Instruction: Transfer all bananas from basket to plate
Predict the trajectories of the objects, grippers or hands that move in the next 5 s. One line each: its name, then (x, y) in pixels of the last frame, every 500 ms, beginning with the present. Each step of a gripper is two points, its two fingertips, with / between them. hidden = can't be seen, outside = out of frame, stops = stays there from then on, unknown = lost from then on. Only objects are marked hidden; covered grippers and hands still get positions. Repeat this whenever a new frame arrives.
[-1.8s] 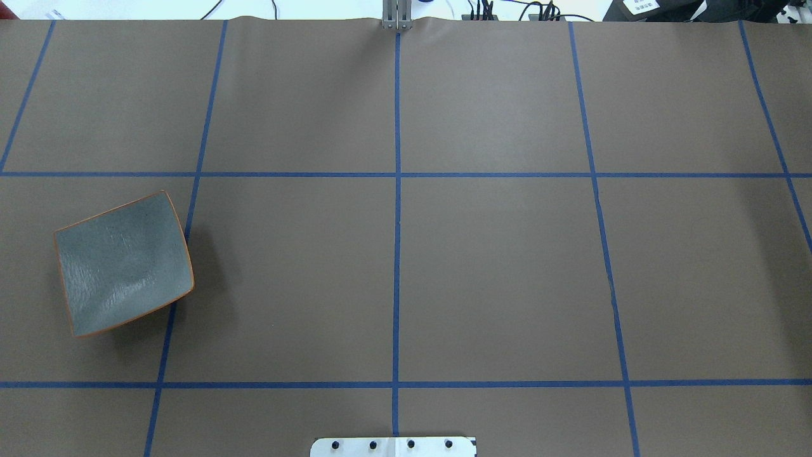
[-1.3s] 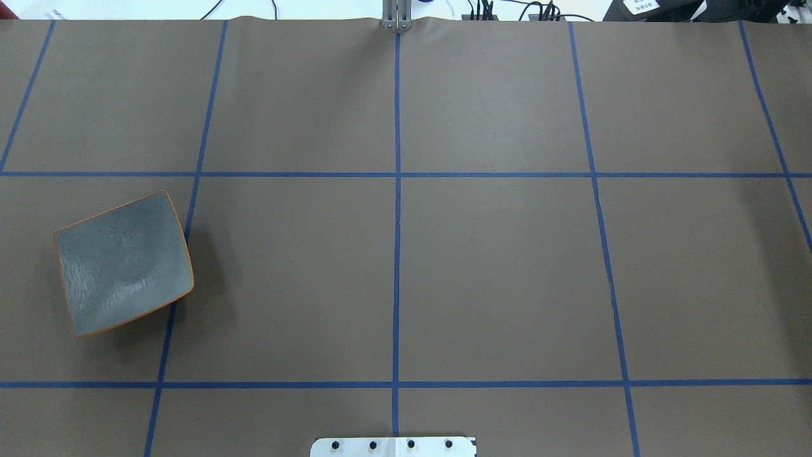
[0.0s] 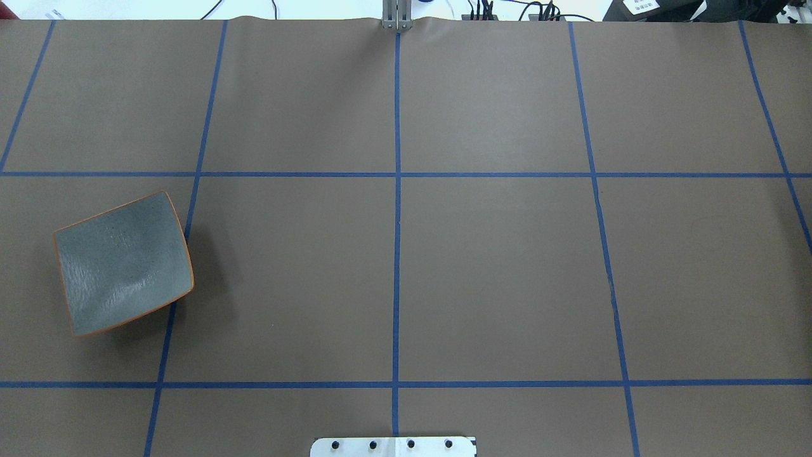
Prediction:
yellow banana: hidden hidden hidden hidden hidden hidden hidden (742, 62) (640, 92) (530, 130) (455, 162)
robot's left gripper: outside outside outside outside outside outside outside outside outside/(25, 76) (120, 94)/(158, 74) (239, 106)/(273, 69)
robot's right gripper: outside outside outside outside outside outside outside (771, 79)/(793, 81) (618, 109)/(641, 116) (511, 151)/(534, 160) (438, 182)/(461, 191)

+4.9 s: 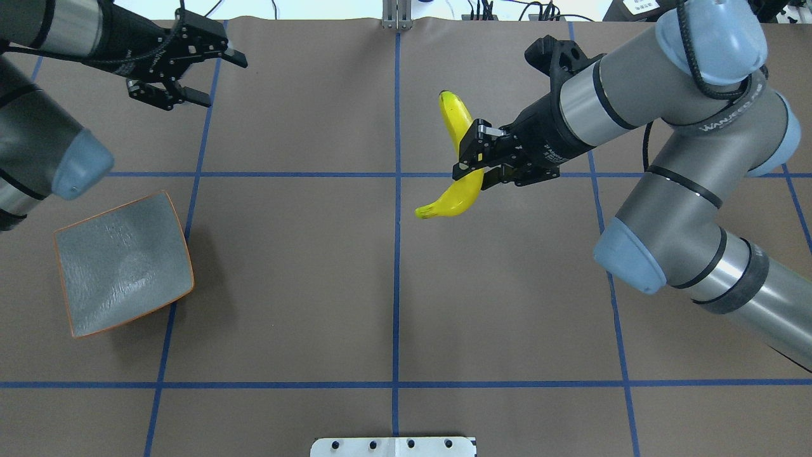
yellow banana: (459, 159) (435, 174) (410, 190) (395, 202) (392, 209) (390, 212) (389, 214) (388, 214) (376, 211) (301, 193) (177, 196)
robot's left gripper: (214, 101)/(248, 66) (317, 135)/(352, 95) (340, 145)/(375, 103) (354, 167)/(390, 127) (365, 180)/(402, 142) (373, 185)/(406, 152) (383, 180)/(405, 159) (385, 179)/(403, 161) (380, 180)/(399, 162) (317, 172)/(335, 155) (182, 163)/(199, 150)
robot's right gripper: (450, 177)/(473, 187) (401, 200)/(426, 208) (391, 214)/(416, 220) (387, 218)/(413, 224) (383, 222)/(409, 228) (382, 224)/(407, 230) (380, 229)/(405, 234) (378, 228)/(408, 235) (375, 209)/(427, 225) (438, 150)/(486, 175) (513, 115)/(557, 140)

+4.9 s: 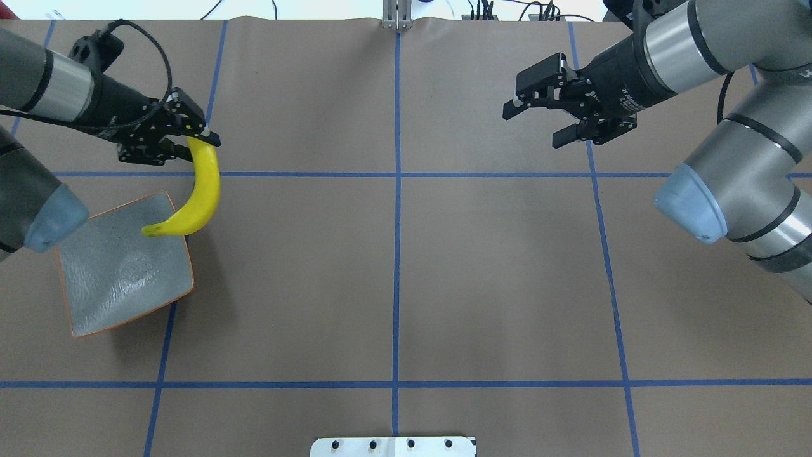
yellow banana: (195, 187) (110, 235) (95, 266) (133, 251) stops
robot's left gripper: (205, 159)/(222, 144) (120, 200)/(138, 190) (106, 232)/(125, 223) (102, 239)/(130, 227) (90, 224)/(129, 206) (71, 178)/(113, 166) (66, 154)/(112, 148) (74, 155)/(120, 149) (98, 164)/(143, 158) (108, 161)/(153, 156) (109, 161)/(154, 156)
robot's right gripper: (503, 117)/(547, 144) (537, 113)/(580, 133) (545, 114)/(587, 134) (548, 115)/(590, 134) (581, 105)/(621, 118) (669, 110)/(709, 112) (798, 127)/outside outside outside outside outside

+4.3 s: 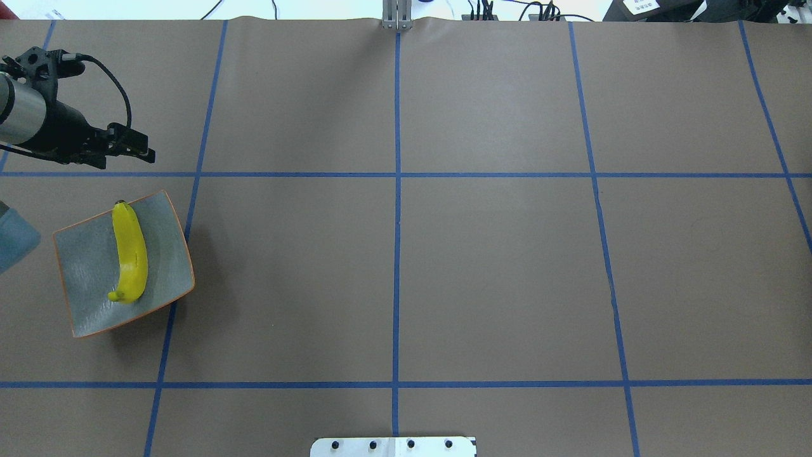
yellow banana: hidden hidden hidden hidden hidden hidden (743, 84) (577, 105) (457, 143) (411, 169) (396, 179)
robot's left gripper: (106, 163)/(152, 158) (109, 161)/(154, 156) (108, 161)/(154, 156) (108, 161)/(153, 156) (108, 162)/(153, 157) (112, 159)/(157, 155) (130, 147)/(175, 139) (195, 143)/(236, 123) (249, 152)/(288, 127) (298, 187)/(341, 166) (336, 219)/(381, 203)
robot's right gripper: outside outside outside outside outside outside (723, 84)/(740, 88) (561, 101)/(579, 109) (446, 140)/(467, 146) (399, 166)/(421, 170) (389, 171)/(411, 175)

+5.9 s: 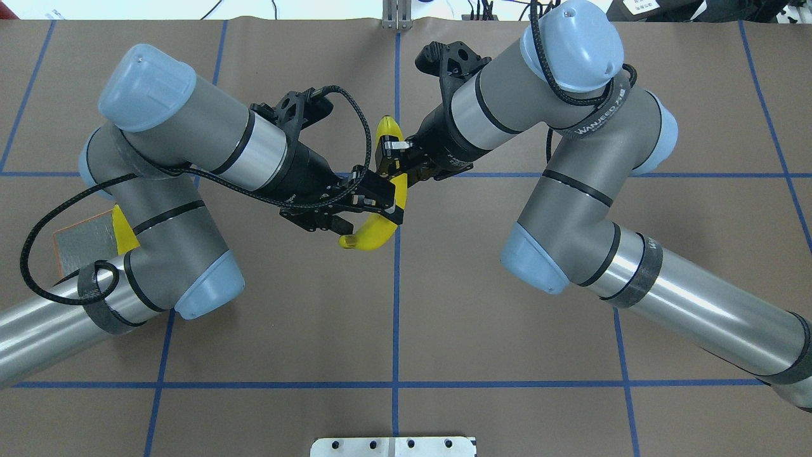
yellow banana: (384, 189) (383, 192) (381, 194) (367, 192) (353, 190) (293, 184) (207, 181) (173, 209) (153, 243) (142, 256) (140, 256)
robot's left gripper: (353, 231)/(399, 219) (359, 231)/(397, 221) (369, 232)/(388, 227) (366, 233)/(386, 228) (359, 233)/(378, 228) (291, 220)/(309, 213) (198, 212)/(214, 200) (174, 248)/(192, 236) (149, 276)/(167, 266) (126, 279)/(159, 262) (105, 259)/(151, 237)
robot's right gripper: (376, 183)/(398, 185) (374, 187)/(396, 189) (373, 188)/(395, 189) (366, 184)/(404, 189) (368, 167)/(419, 176) (428, 123)/(477, 140) (466, 114)/(511, 132) (478, 114)/(523, 132) (482, 116)/(526, 134) (487, 115)/(531, 133) (554, 99)/(597, 111)

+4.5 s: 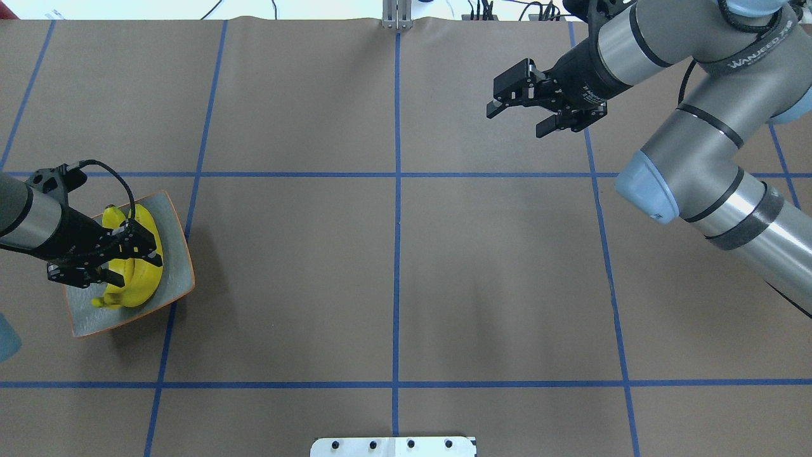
robot's left gripper: (127, 279)/(159, 262) (106, 261)/(152, 238) (77, 219)/(129, 207) (98, 199)/(151, 192) (117, 210)/(170, 204) (123, 212)/(176, 208) (127, 211)/(179, 206) (128, 210)/(181, 206) (130, 212)/(182, 208) (130, 213)/(183, 209) (135, 218)/(187, 215)
robot's right gripper: (487, 115)/(531, 134) (550, 99)/(593, 112) (678, 110)/(722, 106) (802, 159)/outside outside outside outside outside outside outside outside

